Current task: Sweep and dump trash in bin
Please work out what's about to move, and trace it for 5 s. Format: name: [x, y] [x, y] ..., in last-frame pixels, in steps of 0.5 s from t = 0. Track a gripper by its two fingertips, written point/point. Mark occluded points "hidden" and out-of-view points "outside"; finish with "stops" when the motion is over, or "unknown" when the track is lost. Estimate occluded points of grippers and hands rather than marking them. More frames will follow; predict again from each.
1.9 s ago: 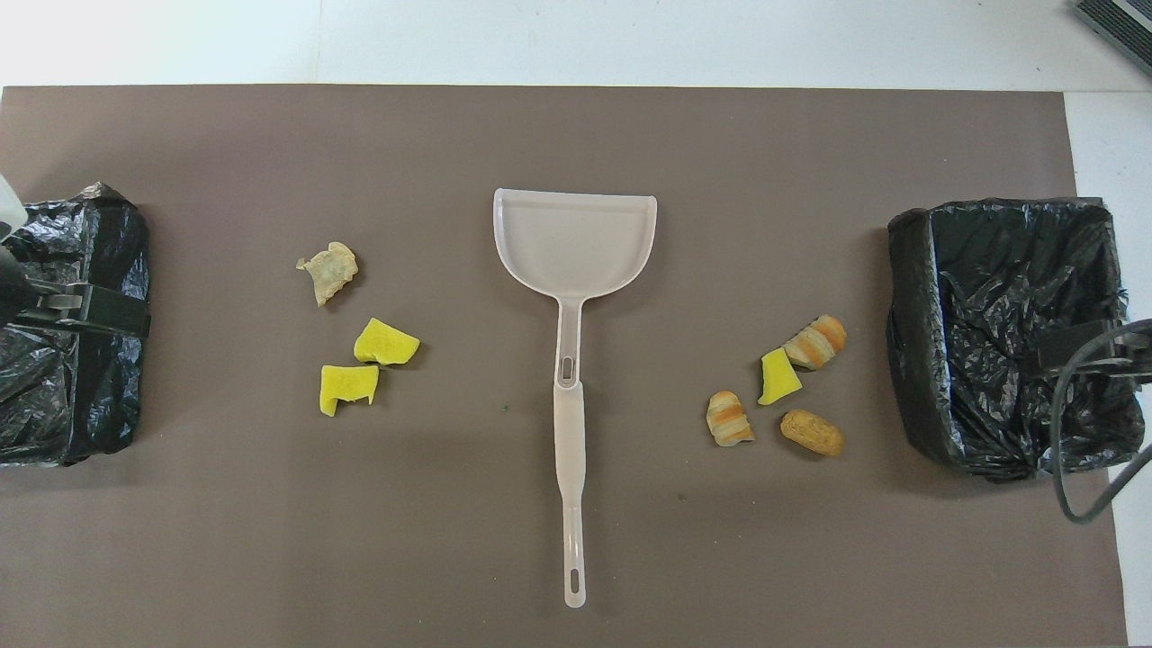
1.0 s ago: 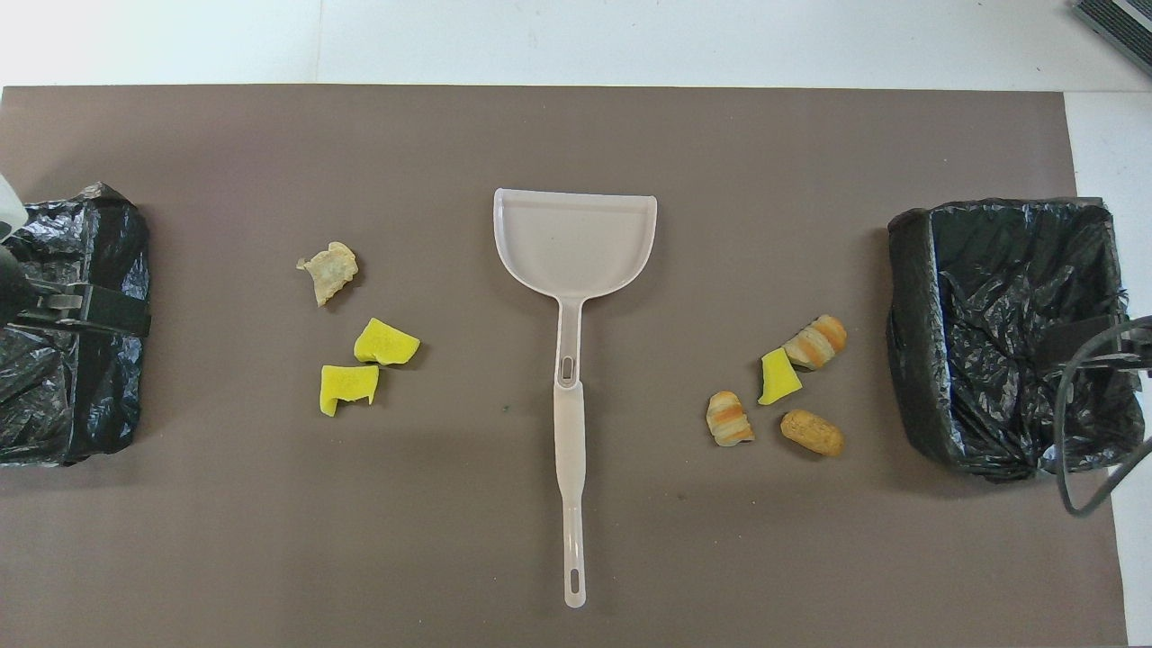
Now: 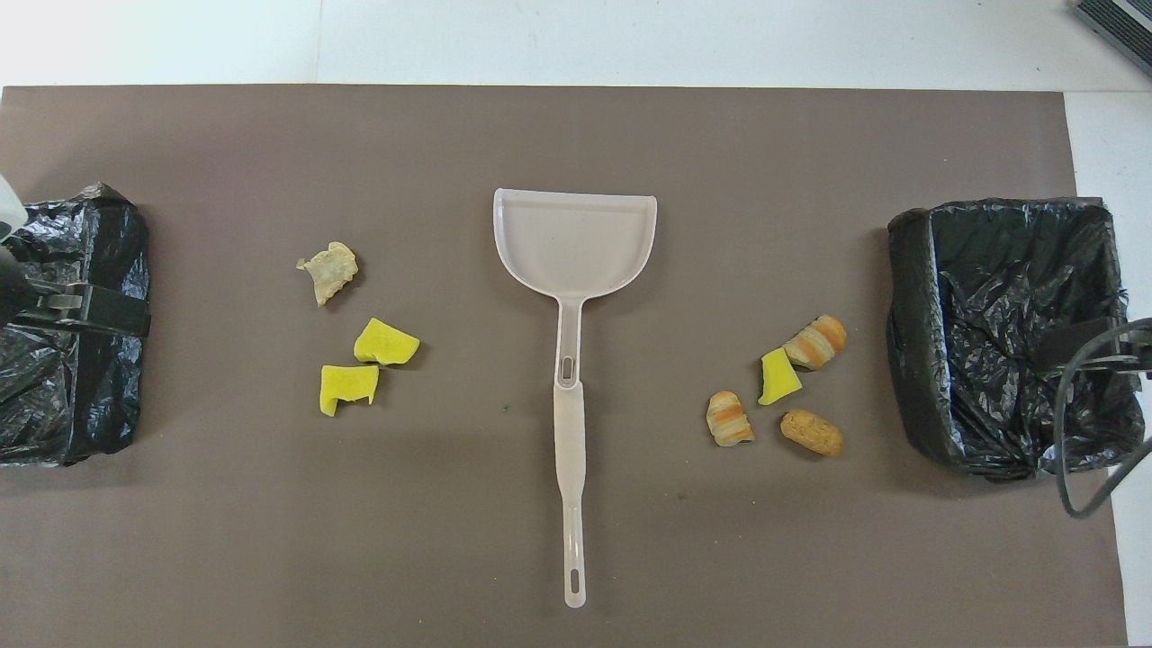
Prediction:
robot's left gripper: [138, 323]/[36, 317] [141, 321]/[38, 314] [193, 331]/[94, 316] [337, 372]/[251, 346] [475, 432]/[399, 410] [590, 514]/[523, 496] [617, 539]/[551, 523] [607, 532]/[555, 523] [596, 528]/[562, 525] [593, 528]/[558, 525] [582, 526]/[563, 524]
robot's right gripper: [1147, 365]/[1043, 360] [1146, 365]/[1043, 360] [1142, 370]/[1039, 365] [1141, 379]/[1039, 374] [1131, 378]/[1029, 375] [1049, 351]/[954, 355] [988, 321]/[892, 322] [873, 312]/[787, 304] [735, 309]/[657, 296] [672, 320]/[597, 313] [616, 346]/[546, 341]

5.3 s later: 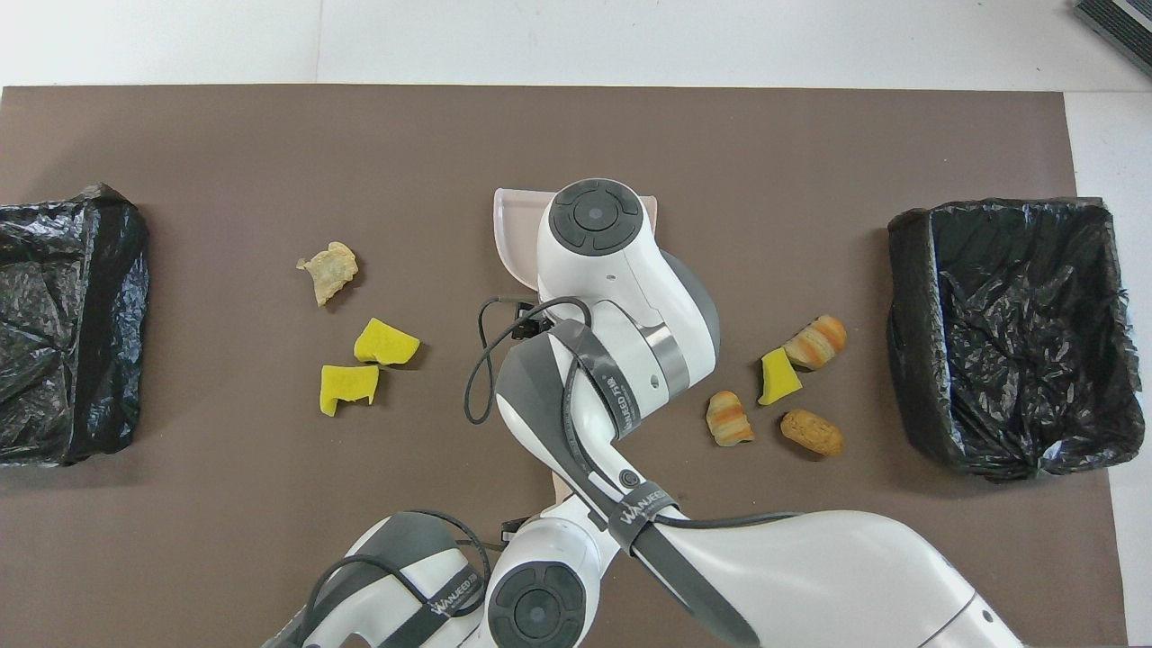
beige dustpan: [574, 256] [574, 256] [574, 256] [562, 252] [574, 275] [594, 326] [564, 359] [545, 372] stops
beige hand brush: [567, 488] [546, 490] [479, 478] [405, 439] [327, 376] [271, 313] [264, 293] [288, 317] [309, 349] [299, 376] [303, 402]
pale bread piece with striped crust: [329, 272] [329, 272] [329, 272] [329, 272] [329, 272] [329, 272] [332, 274] [353, 293] [373, 314] stops
yellow and green sponge piece: [385, 342] [385, 342] [385, 342] [385, 342] [385, 342] [385, 342] [385, 342] [390, 348] [402, 361] [405, 364] [412, 361]
robot's left gripper: [574, 521]/[555, 520] [555, 538]/[536, 537] [496, 536]/[476, 536] [418, 482]/[398, 483] [330, 417]/[309, 417] [265, 354]/[245, 350] [244, 323]/[227, 315] [265, 353]/[250, 342] [292, 387]/[276, 378] [292, 399]/[274, 394] [284, 445]/[265, 442]
robot's right gripper: [609, 345]/[541, 340] [602, 347]/[540, 342] [577, 349]/[555, 347] [582, 346]/[559, 347] [673, 348]/[653, 362] [711, 368]/[700, 390] [664, 389]/[656, 412] stops

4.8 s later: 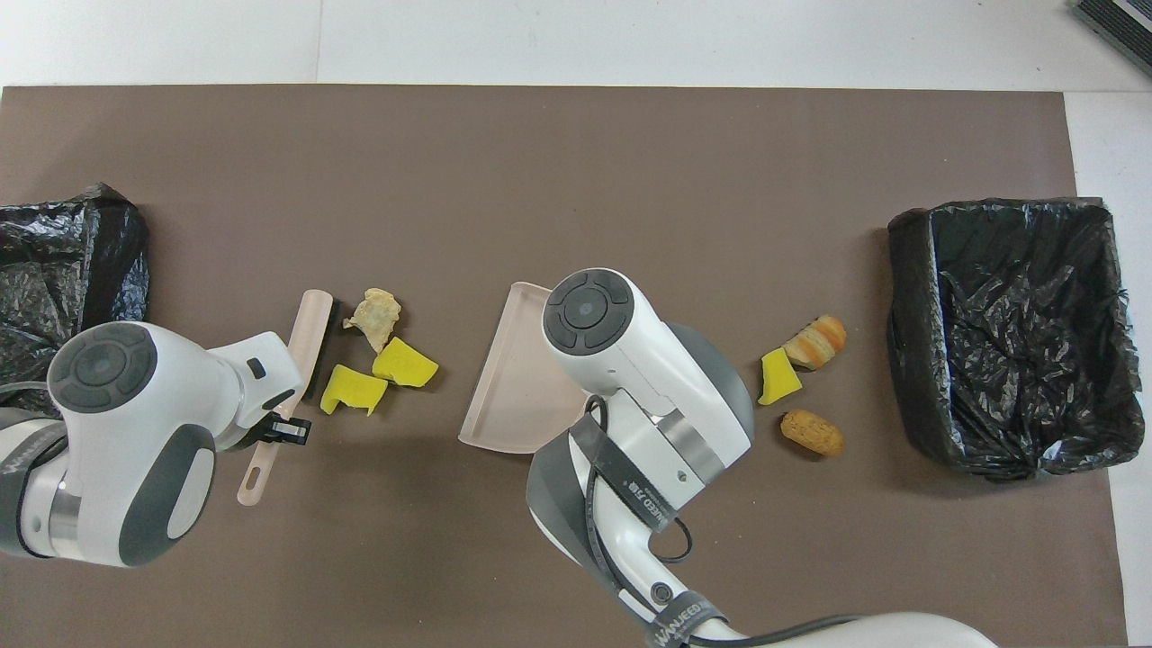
beige dustpan: [545, 374] [545, 374] [547, 376] [549, 376] [549, 375] [549, 374] [549, 374] [549, 374] [556, 364] [616, 323] [797, 283]
beige hand brush: [292, 391] [316, 413] [399, 426] [483, 447] [450, 398] [402, 346] [450, 370] [492, 404] [440, 370] [403, 357] [437, 401]
pale bread piece with striped crust: [374, 317] [381, 317] [433, 305] [436, 311] [436, 313] [436, 313] [493, 341] [542, 366] [534, 340] [593, 294] [772, 255]
yellow and green sponge piece: [405, 364] [419, 358] [488, 351] [545, 355] [559, 353] [560, 351] hidden hidden [579, 344] [645, 302] [823, 265]
notched yellow sponge piece: [353, 389] [369, 389] [455, 394] [536, 406] [505, 392] [474, 386] [502, 406] [531, 423] [531, 407] [585, 365] [763, 330]
robot's left gripper: [284, 425]/[264, 421] [311, 451]/[292, 448] [395, 462]/[377, 458] [490, 491]/[472, 486] [460, 446]/[440, 443] [375, 372]/[357, 369] [435, 401]/[418, 396] [492, 447]/[475, 441] [431, 406]/[413, 402] [388, 382]/[369, 380] [418, 402]/[399, 401]
robot's right gripper: [655, 392]/[648, 415] [656, 393]/[649, 415] [657, 393]/[650, 415] [658, 393]/[651, 416] [658, 393]/[651, 416] [657, 393]/[651, 415] [658, 393]/[651, 415] [658, 394]/[651, 416] [659, 393]/[651, 415] [708, 353]/[698, 375] [891, 309]/[881, 333]

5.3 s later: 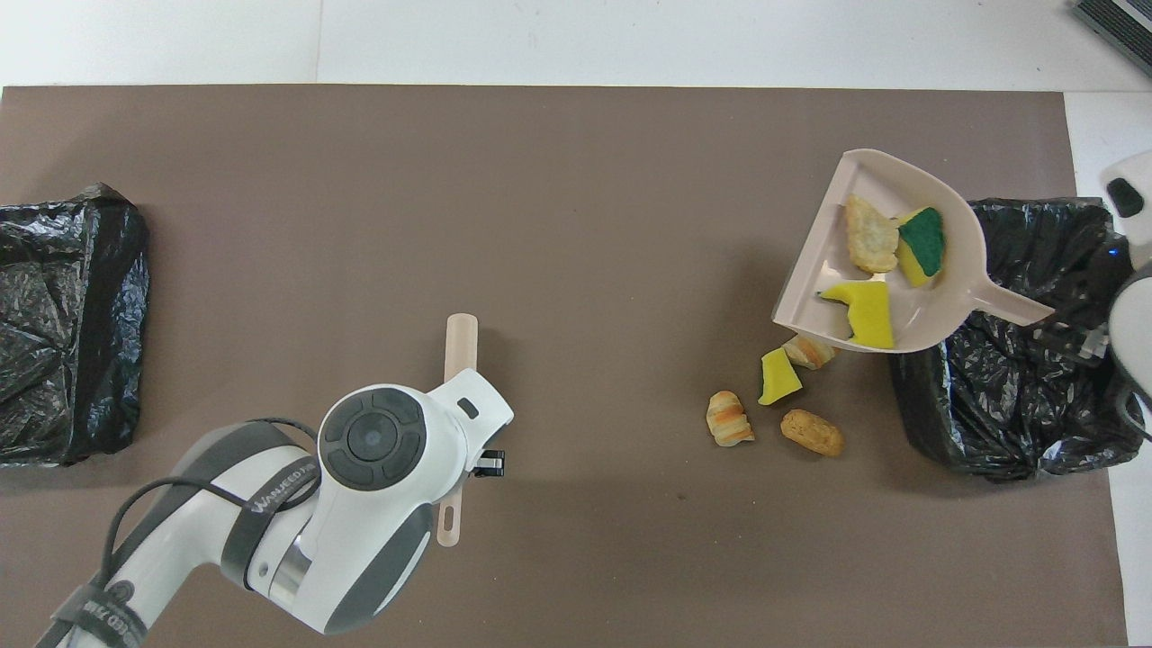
beige dustpan: [895, 261] [1062, 304] [1120, 328] [1124, 335] [1125, 327] [1132, 324] [1139, 327] [1145, 331] [1077, 347] [898, 295] [728, 279]
beige hand brush: [455, 425] [487, 499] [506, 528] [525, 538] stops
pale bread piece with striped crust: [869, 234] [1038, 279] [1095, 306] [1031, 326] [994, 337] stops
yellow and green sponge piece: [920, 245] [1086, 280] [1147, 291] [1143, 291] [1125, 289] [1114, 287] [1079, 292] [1033, 300] hidden [1031, 301] [1031, 301]
notched yellow sponge piece: [860, 311] [1041, 355] [1118, 377] [1130, 380] [1125, 372] [1083, 377] [1068, 369] [1067, 355] hidden hidden [1071, 356]
robot's left gripper: [462, 459]/[442, 458] [499, 546]/[480, 546] [513, 568]/[494, 568] [529, 552]/[462, 556] [501, 486]/[430, 493] [407, 386]/[333, 384] [262, 351]/[182, 338] [139, 334]/[44, 322] [124, 325]/[25, 311] [125, 311]/[26, 298] [128, 313]/[30, 299]
robot's right gripper: [1032, 307]/[1023, 331] outside outside outside outside outside outside outside outside [1030, 380]/[1007, 399] [785, 377]/[758, 383]

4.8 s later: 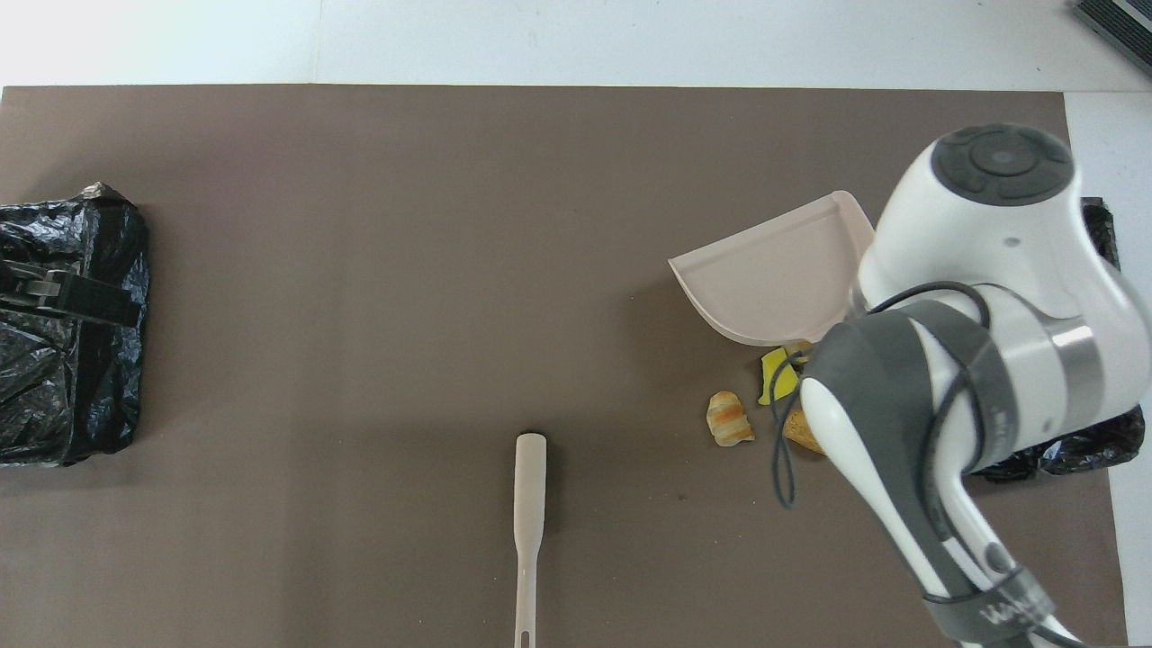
beige dustpan: [788, 281] [655, 275] [559, 269] [537, 267] [535, 268] [535, 268] [535, 268] [535, 268] [535, 268] [534, 268] [526, 257]
beige hand brush: [527, 538] [527, 538] [527, 538] [527, 538] [527, 538] hidden [527, 538] [527, 538] [529, 538] [546, 533] [628, 516]
robot's left gripper: [126, 312]/[28, 298] [130, 315]/[32, 301] [131, 319]/[34, 306] [137, 323]/[40, 309] [145, 324]/[48, 309] [267, 285]/[181, 267] [444, 269]/[369, 258] [539, 312]/[471, 304] [560, 345]/[494, 340] [561, 353]/[507, 350] [542, 355]/[520, 354]
robot's right gripper: [860, 382]/[834, 392] [674, 364]/[648, 364] [549, 361]/[526, 358] [536, 356]/[514, 354] [564, 358]/[493, 353] [576, 484]/[493, 479] [575, 607]/[499, 604] [567, 607]/[499, 604] [551, 613]/[506, 612] [543, 607]/[524, 606] [630, 596]/[609, 595]

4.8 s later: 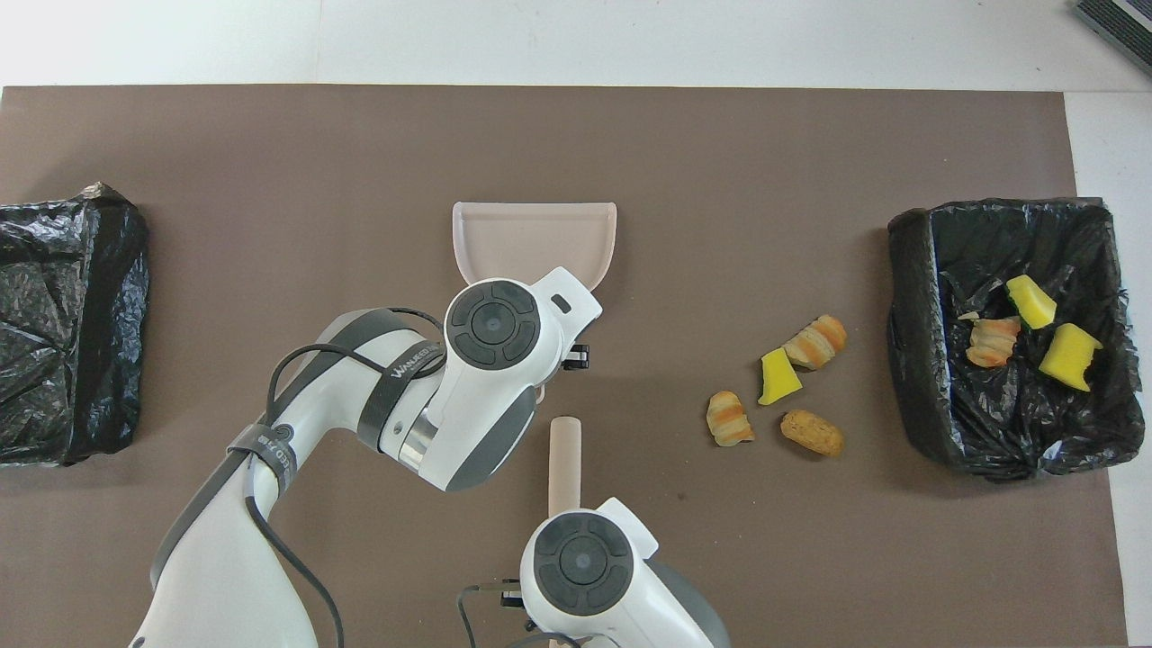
beige dustpan: [533, 268] [519, 245] [500, 219] [492, 273] [489, 334] [497, 380] [514, 395] [531, 402] [538, 409] [543, 413] [545, 416]
beige hand brush: [562, 527] [698, 503] [834, 413] [796, 418] [740, 425] [747, 440] [821, 463] [860, 480] [805, 475] [727, 464] [662, 466]
small yellow sponge wedge: [778, 376] [778, 376] [778, 376] [746, 382] [689, 394] [644, 403] [644, 403] [644, 403] [644, 403] [624, 409] [585, 414]
long orange-striped bread piece: [815, 342] [815, 342] [815, 342] [797, 349] [743, 363] [695, 374] [695, 374] [695, 374] [695, 374] [668, 374] [630, 373]
short orange-striped bread piece: [729, 419] [729, 419] [729, 419] [721, 423] [696, 436] [673, 448] [673, 448] [673, 448] [673, 448] [658, 456] [637, 468]
golden brown nugget: [812, 432] [812, 432] [812, 432] hidden hidden hidden [819, 437] [833, 439] [778, 432] [701, 419] [639, 418]
robot's left gripper: [555, 358]/[519, 357] [520, 336]/[497, 334] [452, 309]/[432, 297] [398, 320]/[388, 300] [371, 352]/[370, 329] [382, 400]/[382, 377] [402, 415]/[401, 392] [417, 423]/[416, 400] [427, 429]/[426, 406] [435, 433]/[434, 410] [435, 433]/[434, 410]
robot's right gripper: [570, 602]/[550, 601] [723, 580]/[701, 580] [865, 480]/[843, 483] [847, 464]/[827, 467] [742, 498]/[723, 500] [781, 496]/[760, 499] [866, 539]/[844, 542] [890, 549]/[868, 550] [829, 545]/[810, 547] [743, 531]/[724, 532] [649, 534]/[631, 534]

